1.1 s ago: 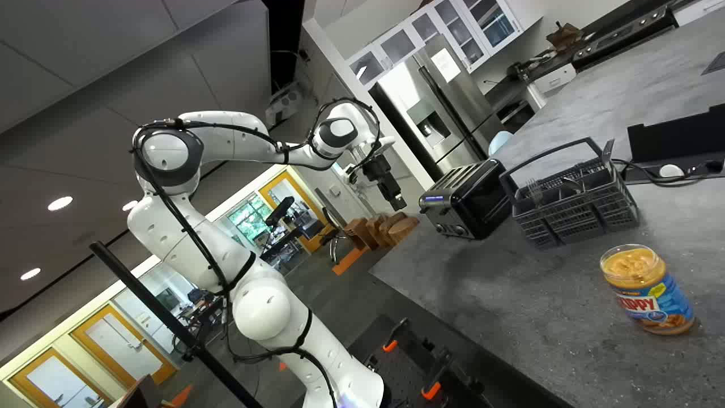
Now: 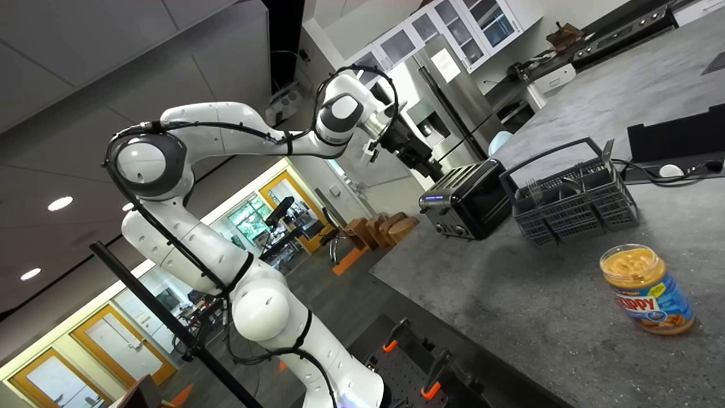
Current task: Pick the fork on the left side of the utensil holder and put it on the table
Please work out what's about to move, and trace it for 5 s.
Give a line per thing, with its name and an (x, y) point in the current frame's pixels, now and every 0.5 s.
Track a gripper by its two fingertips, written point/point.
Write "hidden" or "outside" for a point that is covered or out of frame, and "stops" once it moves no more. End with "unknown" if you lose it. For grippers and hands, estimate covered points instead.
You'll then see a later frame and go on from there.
metal fork: (543, 207) (543, 207) (543, 207) (543, 207) (543, 207) (543, 207) (543, 207) (539, 203) (528, 190) (502, 172) (480, 186)
gripper: (439, 168)/(428, 174) (485, 164)/(467, 166) (495, 171)/(476, 170) (506, 176)/(486, 175) (524, 182)/(504, 179) (539, 186)/(518, 181) (541, 190)/(532, 188) (532, 187)/(532, 187) (520, 169)/(520, 169) (495, 142)/(494, 142) (464, 159)/(464, 159)

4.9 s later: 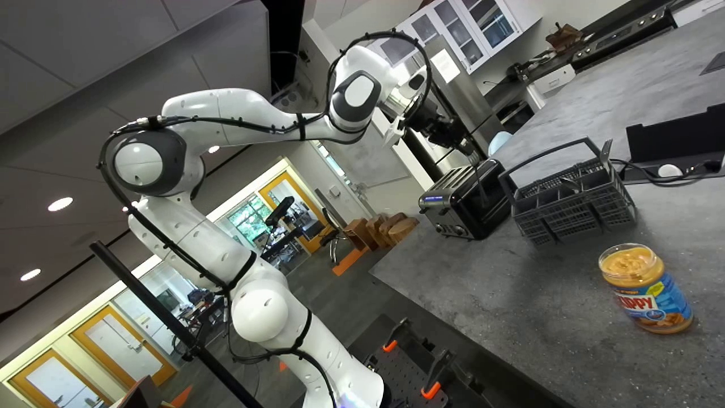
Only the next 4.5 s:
metal fork: (479, 177) (481, 211) (483, 246) (485, 275) (488, 283) stops
gripper: (471, 151)/(470, 151) (453, 183)/(452, 183) (445, 220)/(444, 220) (458, 242)/(457, 242) (479, 262)/(478, 262) (497, 263)/(495, 262) (515, 275)/(494, 267) (508, 256)/(478, 247) (495, 246)/(473, 234) (497, 252)/(479, 240)

